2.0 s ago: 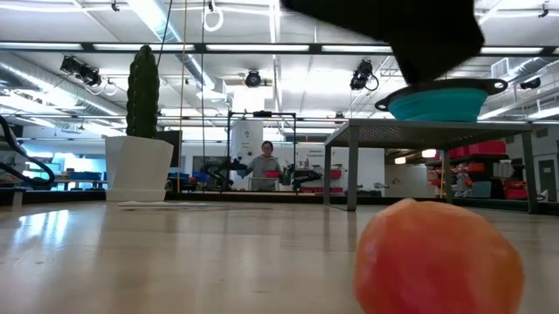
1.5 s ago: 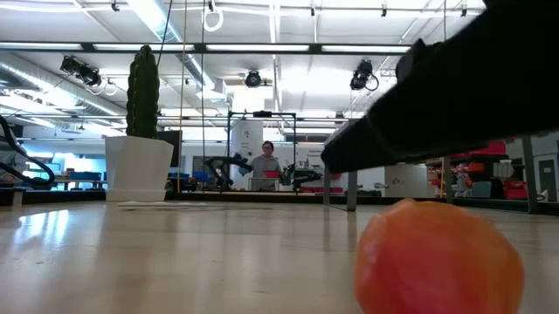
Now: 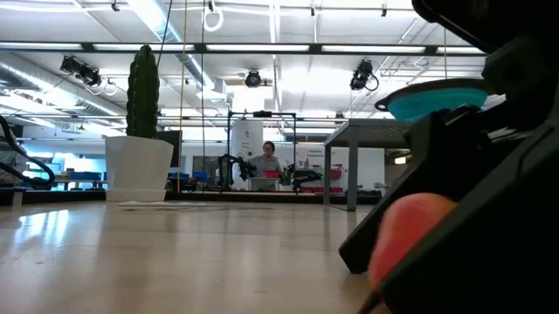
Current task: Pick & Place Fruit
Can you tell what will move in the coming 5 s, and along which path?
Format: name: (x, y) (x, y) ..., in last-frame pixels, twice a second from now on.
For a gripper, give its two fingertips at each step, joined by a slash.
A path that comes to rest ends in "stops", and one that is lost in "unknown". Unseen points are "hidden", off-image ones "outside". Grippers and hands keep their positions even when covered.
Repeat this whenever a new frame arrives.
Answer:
red-orange pear: (428, 259) (421, 259) (414, 260) (412, 260) (384, 129) (345, 29) (366, 42) (376, 94) hidden hidden hidden
robot's left gripper: outside outside outside outside outside outside outside outside (270, 11)/(284, 10) (283, 45)/(294, 42) (281, 55)/(291, 49)
robot's right gripper: (395, 307)/(349, 263) outside/(356, 273) (389, 298)/(356, 275) (381, 293)/(359, 277) (338, 134)/(328, 155) (309, 31)/(310, 53) (346, 54)/(343, 57) (365, 106)/(362, 100) (388, 48)/(389, 47) (412, 60)/(417, 59) (416, 78)/(423, 76)

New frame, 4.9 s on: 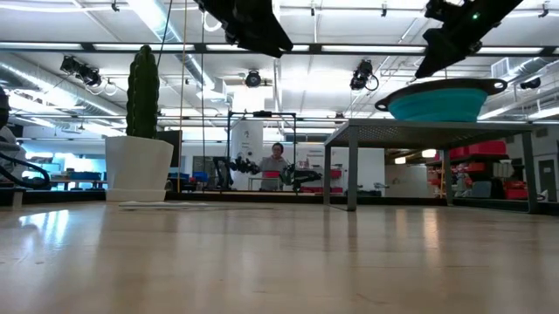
robot's left gripper: (281, 55)/(291, 49) (278, 59)/(289, 52) (256, 76)/(268, 75) (228, 117)/(236, 120) (198, 165)/(207, 168) (193, 182)/(201, 184) (194, 207)/(198, 211) (194, 202)/(200, 208) (193, 203)/(201, 209) (198, 204)/(202, 208) (219, 195)/(219, 196)
robot's right gripper: (415, 77)/(421, 76) (416, 79)/(426, 77) (392, 39)/(390, 50) (390, 54)/(378, 64) (375, 28)/(363, 38) (366, 13)/(357, 22) (365, 24)/(357, 32) (365, 25)/(357, 33) (366, 27)/(357, 34) stops

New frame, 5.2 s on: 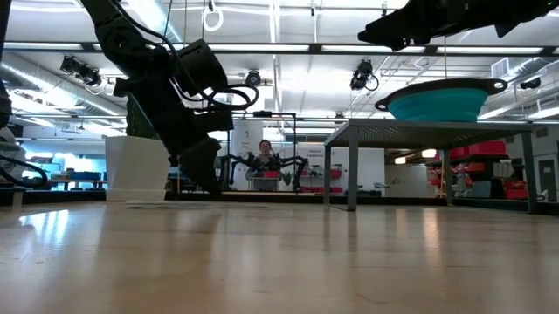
white-handled knife: (169, 203) (169, 203) (169, 203) (169, 203) (171, 203) (181, 191) (202, 136) (224, 47) (263, 17) (292, 7) (301, 8)
robot's left gripper: (219, 195)/(219, 196) (212, 195)/(214, 197) (199, 204)/(203, 210) (189, 216)/(192, 218) (190, 217)/(191, 218) (218, 195)/(219, 196) (231, 138)/(232, 139) (248, 27)/(249, 26) outside outside outside
robot's right gripper: (365, 30)/(357, 38) (365, 33)/(358, 39) (365, 33)/(358, 40) (365, 33)/(358, 40) (365, 33)/(358, 40) (364, 36)/(357, 42) (365, 30)/(359, 36) outside outside/(329, 4) outside outside

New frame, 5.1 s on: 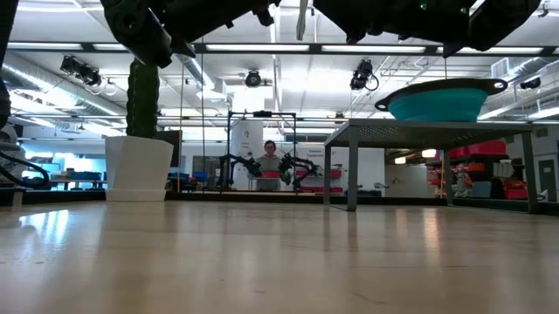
white-handled knife: (303, 9) (304, 7) (321, 11) (321, 12) (319, 17) (319, 17) (320, 17) (322, 16) (333, 34) (342, 41) (361, 54)
robot's right gripper: outside/(313, 2) outside/(313, 2) outside/(312, 3) outside/(312, 6) (315, 8)/(313, 11) (316, 7)/(314, 9) (315, 10)/(313, 13) (315, 9)/(314, 12) (325, 35)/(325, 37) (335, 49)/(336, 51) (366, 67)/(368, 70)

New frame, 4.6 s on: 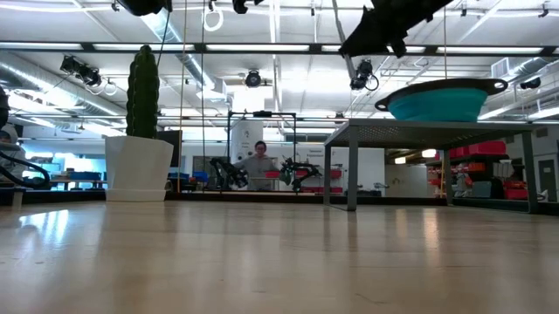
white-handled knife: (343, 41) (366, 57) (365, 64) (364, 64) (345, 40) (365, 37) (359, 67) (369, 85) (373, 99) (369, 102) (362, 99)
robot's right gripper: (339, 52)/(340, 54) (370, 70)/(372, 72) (363, 87)/(366, 90) (362, 68)/(364, 72) (345, 48)/(347, 52) (367, 45)/(369, 48) (362, 77)/(366, 80) (375, 86)/(379, 88) (376, 102)/(380, 103) (372, 103)/(377, 105) (362, 100)/(367, 102)

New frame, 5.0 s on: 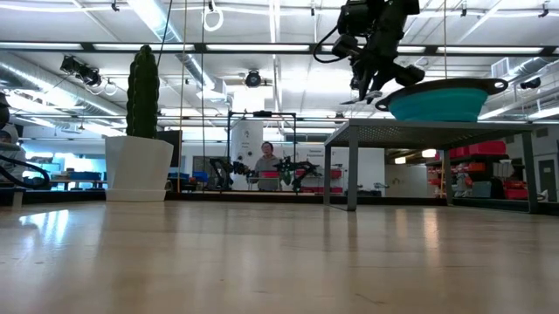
white-handled knife: (362, 99) (370, 99) (378, 106) (377, 108) (376, 109) (376, 109) (376, 108) (376, 106) (380, 106) (384, 106) (384, 115)
robot's right gripper: (362, 100)/(367, 102) (365, 102)/(370, 104) (372, 108)/(377, 110) (371, 110)/(376, 111) (368, 111)/(372, 112) (367, 111)/(373, 112) (367, 111)/(373, 112) (367, 111)/(373, 112) (375, 112)/(381, 113) (378, 111)/(384, 111) (374, 109)/(385, 111)

